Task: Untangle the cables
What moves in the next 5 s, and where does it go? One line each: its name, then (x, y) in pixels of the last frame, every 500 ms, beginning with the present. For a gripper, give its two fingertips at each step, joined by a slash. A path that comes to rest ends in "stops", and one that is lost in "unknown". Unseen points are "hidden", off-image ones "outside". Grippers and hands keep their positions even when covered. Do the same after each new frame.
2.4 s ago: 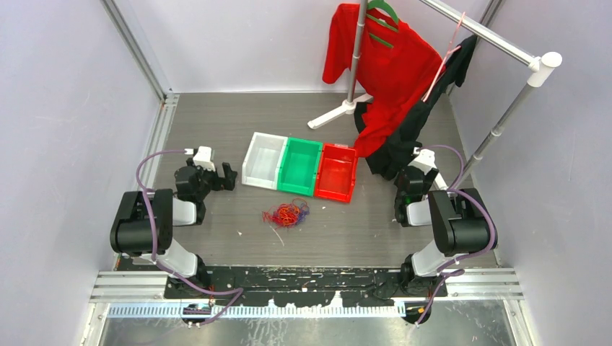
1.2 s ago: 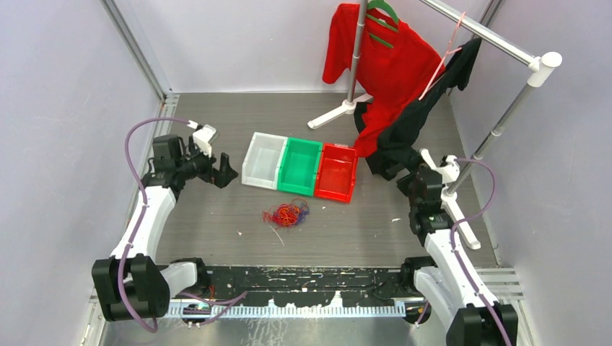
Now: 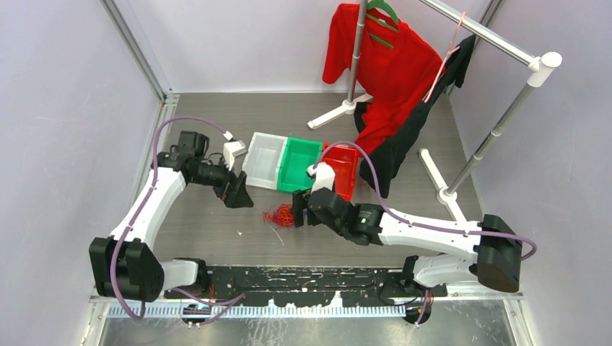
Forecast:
tangled cable bundle: (287, 214) (287, 214) (287, 214) (285, 211) (274, 209) (268, 211) (268, 212) (273, 217) (279, 218) (286, 218) (288, 219)
thin red cable: (282, 215) (282, 215) (282, 215) (280, 210) (271, 206) (266, 207) (266, 208) (269, 208) (268, 188) (256, 159) (230, 129)
long red cable: (287, 215) (287, 215) (287, 215) (285, 211) (274, 210) (268, 211) (269, 213) (275, 219) (280, 221) (286, 220) (288, 222)
robot's left gripper: (243, 188)/(254, 204) (266, 203)/(271, 214) (273, 202)/(277, 210) (273, 203)/(274, 203) (267, 190)/(267, 191) (265, 188)/(266, 189) (265, 188)/(266, 189) (267, 179)/(267, 179) (257, 149)/(257, 150) (237, 114)/(238, 115) (203, 69)/(204, 69)
robot's right gripper: (292, 210)/(314, 203) (295, 210)/(313, 206) (301, 211)/(317, 207) (305, 216)/(324, 211) (288, 200)/(309, 191) (267, 204)/(287, 191) (261, 192)/(281, 182) (258, 191)/(278, 182) (273, 204)/(292, 197) (278, 207)/(297, 201) (277, 215)/(295, 208)

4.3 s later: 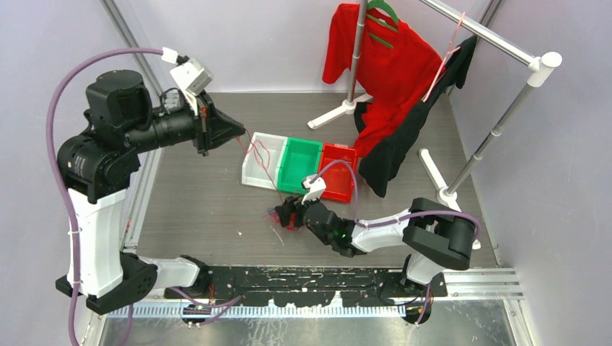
thin red cable: (262, 167) (245, 143) (183, 92) (127, 60) (166, 95) (237, 136) (250, 136) (257, 129) (261, 139) (262, 152) (263, 157)
robot's left gripper: (245, 127)/(246, 128) (217, 84)/(218, 85) (162, 41)/(164, 41) outside (153, 37)/(154, 38) (229, 92)/(230, 93) (252, 101)/(253, 101) (255, 80)/(256, 80) (257, 122)/(258, 123) (264, 134)/(265, 135) (274, 139)/(274, 140)
robot's right gripper: (277, 206)/(296, 200) (277, 210)/(295, 204) (280, 219)/(298, 212) (280, 223)/(299, 216) (280, 219)/(302, 210) (270, 195)/(295, 186) (281, 183)/(305, 178) (288, 188)/(311, 185) (292, 188)/(315, 185) (294, 186)/(317, 184) (302, 181)/(324, 182)

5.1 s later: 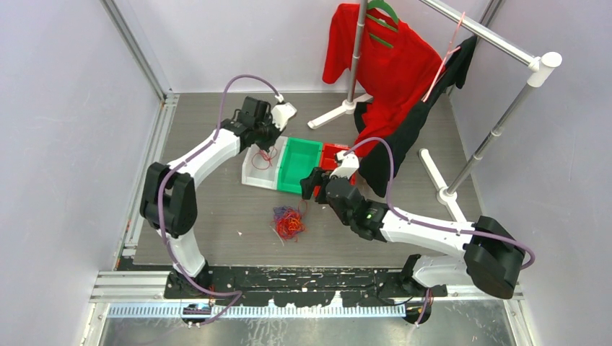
tangled cable bundle: (289, 224) (289, 224) (289, 224) (289, 224) (288, 224) (284, 223) (281, 222) (280, 222) (279, 222) (277, 223) (275, 226)
long red cable: (289, 225) (289, 225) (289, 225) (289, 225) (288, 225) (285, 224) (281, 223) (280, 223) (279, 223) (276, 223) (272, 224)
robot's left gripper: (274, 142)/(274, 142) (266, 146)/(274, 155) (248, 126)/(266, 142) (234, 154)/(253, 165) (230, 156)/(248, 163) (223, 146)/(244, 155) (240, 154)/(257, 166) (255, 178)/(267, 190) (254, 181)/(265, 193) (258, 182)/(268, 195) (266, 193)/(270, 208)
robot's right gripper: (302, 181)/(324, 181) (302, 182)/(324, 183) (304, 183)/(326, 183) (307, 192)/(328, 191) (295, 213)/(315, 209) (290, 209)/(306, 207) (283, 206)/(296, 205) (289, 199)/(305, 198) (290, 206)/(292, 206) (283, 199)/(283, 199) (273, 208)/(273, 208)

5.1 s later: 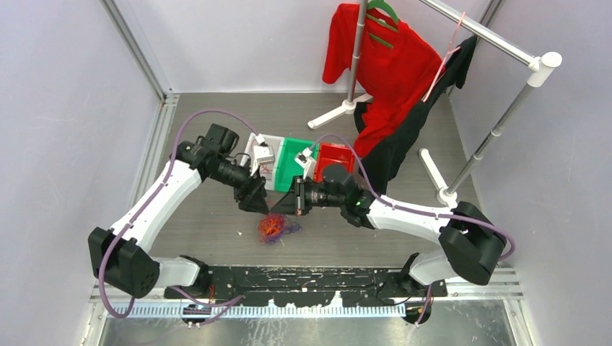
tangled cable bundle: (274, 227) (274, 229) (273, 228) (270, 224) (267, 221) (266, 224) (271, 224) (280, 224) (288, 228) (273, 224) (237, 213)
long red cable: (272, 226) (271, 227) (269, 226) (267, 222) (266, 219) (265, 222) (265, 209) (266, 192) (259, 160) (229, 125) (216, 120)
robot's left gripper: (267, 197)/(270, 211) (270, 204)/(272, 211) (267, 205)/(267, 206) (259, 199)/(259, 200) (260, 204)/(261, 204) (262, 204)/(262, 205) (268, 188)/(268, 189) (263, 165)/(263, 166) (246, 120)/(247, 121) (198, 50)/(199, 51) (191, 39)/(192, 41)
robot's right gripper: (272, 210)/(272, 210) (270, 213)/(270, 213) (272, 207)/(277, 206) (264, 214)/(278, 205) (264, 204)/(278, 197) (256, 201)/(271, 194) (252, 205)/(267, 200) (272, 210)/(287, 206) (280, 215)/(295, 212) (286, 220)/(302, 216) (280, 213)/(298, 204)

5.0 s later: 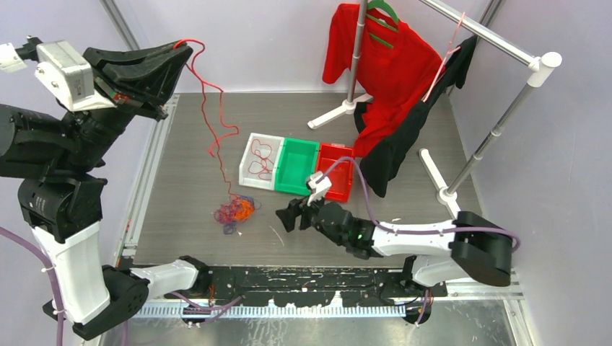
tangled cable bundle: (235, 212) (257, 219) (265, 224) (269, 228) (273, 228) stops
long red cable: (215, 119) (231, 113) (221, 113) (198, 77) (229, 105) (251, 104) (261, 135) (260, 147) (253, 143) (257, 150) (261, 157)
robot's left gripper: (192, 40)/(193, 41) (207, 47)/(208, 48) (186, 33)/(188, 35) outside (193, 15)/(194, 16) (238, 57)/(239, 58) (261, 93)/(261, 94) (252, 92)/(253, 93) (233, 84)/(234, 85) (261, 113)/(262, 113) (270, 122)/(271, 123)
robot's right gripper: (277, 211)/(295, 201) (233, 202)/(250, 180) (257, 207)/(267, 196) (275, 221)/(286, 212) (279, 215)/(295, 204) (287, 208)/(306, 197) (298, 204)/(317, 195) (301, 203)/(320, 195) stops

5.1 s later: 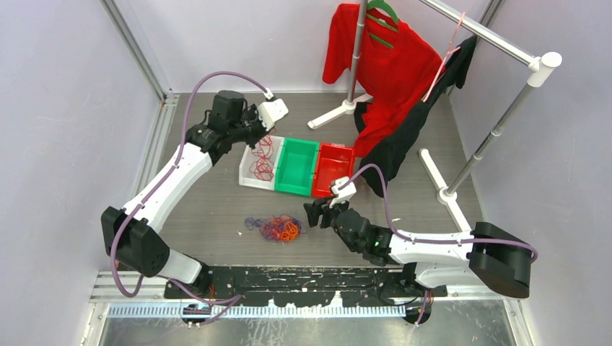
robot's left gripper: (268, 130)/(269, 131) (259, 134)/(259, 135) (262, 130)/(262, 131) (267, 112)/(267, 113) (264, 150)/(264, 151) (266, 160)/(267, 162) (261, 138)/(269, 162) (272, 167)/(277, 192) (286, 213)/(289, 224) (265, 211)/(267, 224) (263, 215)/(266, 225)
robot's right gripper: (305, 204)/(323, 197) (305, 204)/(323, 198) (305, 204)/(323, 198) (306, 205)/(323, 199) (308, 204)/(325, 199) (310, 205)/(327, 200) (312, 202)/(330, 197) (311, 205)/(329, 199) (318, 206)/(334, 201) (310, 216)/(328, 209) (292, 225)/(309, 216)

